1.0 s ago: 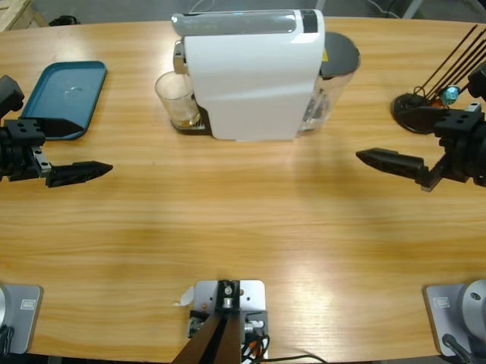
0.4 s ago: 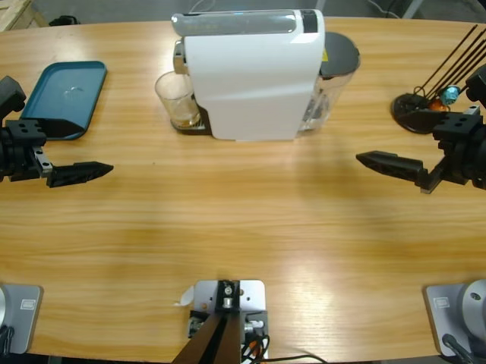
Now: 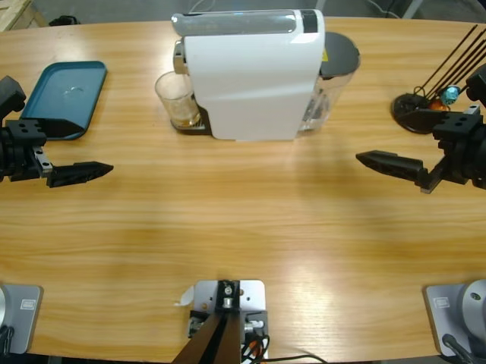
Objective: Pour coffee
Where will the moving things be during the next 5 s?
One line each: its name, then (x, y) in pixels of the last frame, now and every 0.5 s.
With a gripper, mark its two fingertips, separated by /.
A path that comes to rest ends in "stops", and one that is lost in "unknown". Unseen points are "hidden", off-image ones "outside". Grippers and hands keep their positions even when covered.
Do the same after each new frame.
clear glass cup: (178, 99) (178, 99) (178, 99) (178, 99) (178, 99) (178, 99) (178, 99) (178, 98) (178, 97) (159, 90) (107, 81)
left gripper: (114, 167)/(84, 129) (116, 166)/(87, 129) (117, 165)/(88, 128) (125, 153)/(96, 116) (153, 112)/(127, 78) (169, 107)/(146, 74) (184, 101)/(164, 71) (191, 99)/(174, 72) (191, 99)/(175, 74) (171, 93)/(154, 69) (118, 79)/(101, 62)
right gripper: (355, 156)/(396, 118) (355, 156)/(396, 118) (355, 156)/(396, 118) (356, 156)/(396, 118) (356, 157)/(396, 119) (353, 158)/(392, 120) (349, 159)/(388, 122) (347, 160)/(386, 122) stops

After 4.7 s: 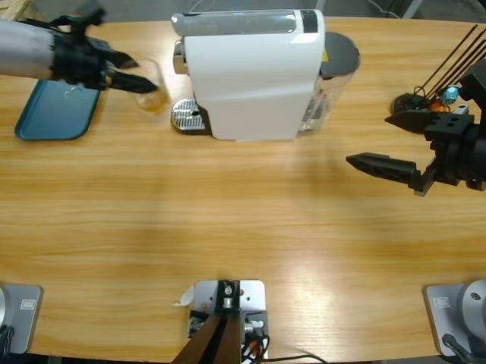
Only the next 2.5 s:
clear glass cup: (146, 86) (80, 79) (44, 75) (52, 78) stops
left gripper: (158, 88)/(141, 66) (91, 72)/(75, 60) (55, 64)/(39, 58) (63, 68)/(47, 61) (65, 76)/(32, 69) (60, 153)/(34, 121)
right gripper: (345, 158)/(384, 120) (344, 159)/(382, 121) (342, 161)/(380, 123) (339, 164)/(376, 127) (338, 165)/(375, 128) (353, 167)/(392, 130)

